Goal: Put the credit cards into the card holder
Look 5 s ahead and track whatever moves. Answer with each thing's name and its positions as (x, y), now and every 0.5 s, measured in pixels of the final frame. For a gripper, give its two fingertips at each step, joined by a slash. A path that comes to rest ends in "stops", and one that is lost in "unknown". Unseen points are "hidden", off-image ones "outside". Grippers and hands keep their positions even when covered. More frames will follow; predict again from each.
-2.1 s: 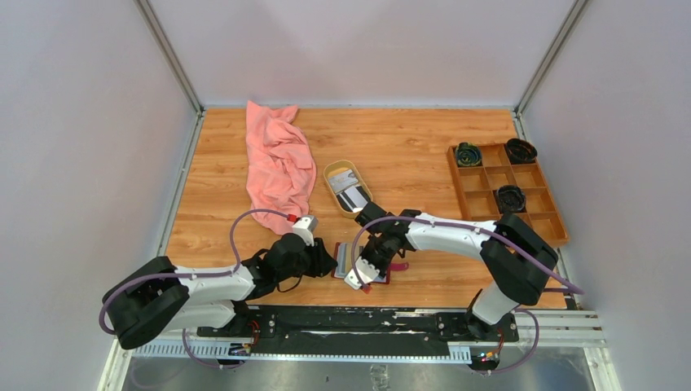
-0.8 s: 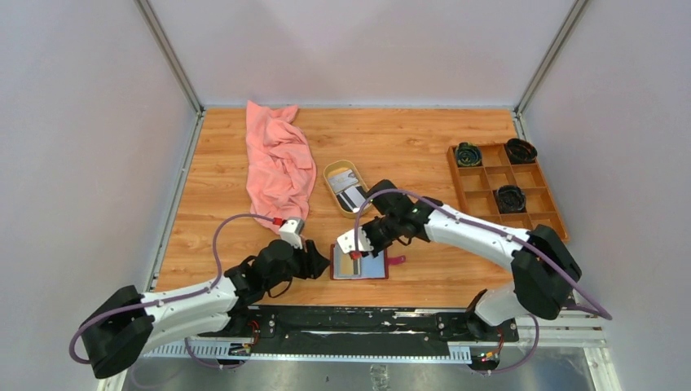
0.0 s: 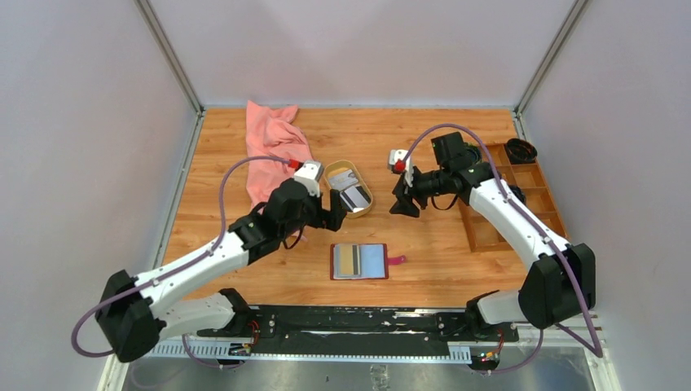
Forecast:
robot's left gripper: (317, 202)/(346, 210) (344, 180)/(373, 180) (343, 183)/(370, 177) (341, 187)/(363, 180) (332, 182)/(354, 184) (346, 176)/(360, 186) (348, 186)/(361, 194) (349, 187)/(361, 194) (351, 190)/(360, 196) (356, 191)/(363, 195) (359, 195)/(363, 197)
robot's right gripper: (390, 211)/(392, 194) (402, 201)/(406, 187) (402, 203)/(406, 190) (403, 209)/(407, 197) (404, 210)/(408, 198) stops

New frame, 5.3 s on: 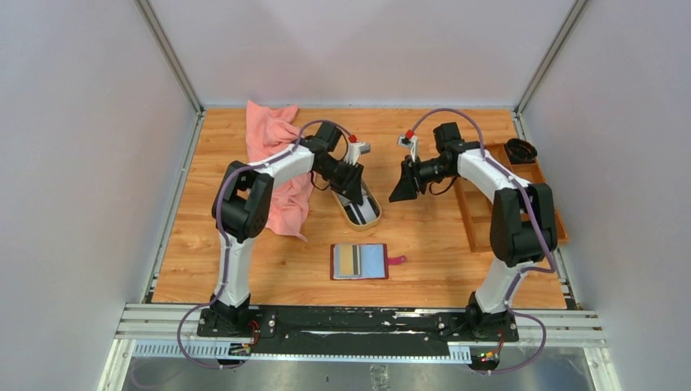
grey card with black stripe: (362, 211) (363, 211) (364, 211) (365, 211) (365, 211) (365, 211) (365, 211) (363, 209) (366, 203) (369, 210) (370, 229)
robot's left gripper: (359, 201)/(363, 203) (360, 205)/(364, 207) (360, 209)/(361, 209) (360, 209)/(361, 209) (360, 209)/(361, 209) (360, 208)/(361, 209) (355, 207)/(363, 210) (344, 184)/(357, 192) (326, 179)/(344, 191) (320, 197)/(338, 207) (337, 224)/(347, 237)
robot's right gripper: (389, 200)/(391, 196) (374, 197)/(376, 194) (367, 197)/(370, 194) (365, 197)/(367, 193) (364, 199)/(366, 195) (365, 200)/(366, 198) (367, 200)/(367, 200) (367, 198)/(367, 198) (373, 190)/(373, 190) (376, 194)/(376, 194) (379, 217)/(379, 217)

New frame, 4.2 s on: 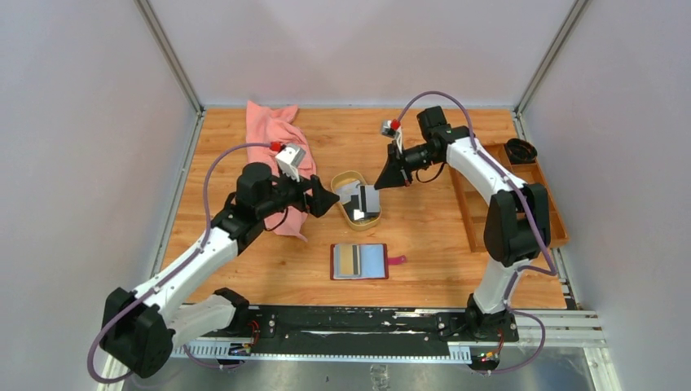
grey card with black stripe: (368, 200) (369, 219) (366, 237) (361, 248) (360, 256) (360, 258) (359, 260) (352, 262) stops
robot's left gripper: (316, 184)/(339, 196) (328, 219)/(341, 229) (344, 230)/(352, 240) (351, 237)/(355, 243) (353, 239)/(355, 242) (352, 245)/(354, 247) (354, 252)/(354, 252) (346, 255)/(346, 255) (339, 248)/(339, 248) stops
robot's right gripper: (375, 186)/(375, 186) (379, 212)/(379, 212) (373, 222)/(373, 222) (365, 235)/(365, 235) (364, 242)/(364, 242) (364, 244)/(364, 244) (364, 246)/(364, 246) (379, 247)/(376, 237) (380, 264)/(378, 261) stops

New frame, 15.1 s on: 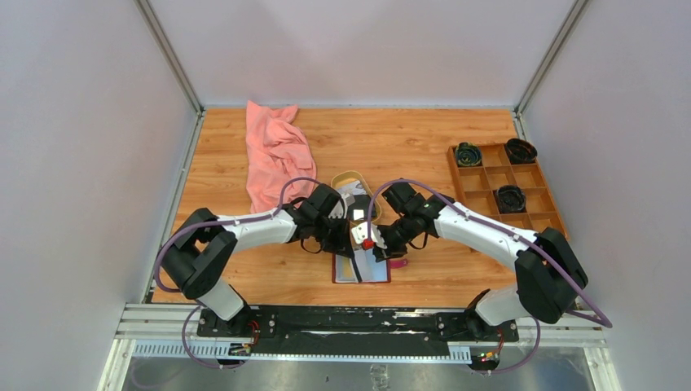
robot's left gripper: (354, 256)/(354, 256) (357, 257)/(357, 257) (359, 257)/(359, 257) (361, 256)/(362, 256) (364, 255)/(367, 255) (361, 251)/(368, 252) (359, 251)/(365, 252) (362, 252)/(363, 252) (367, 251)/(368, 251) (373, 255)/(374, 255) (370, 242)/(376, 243)

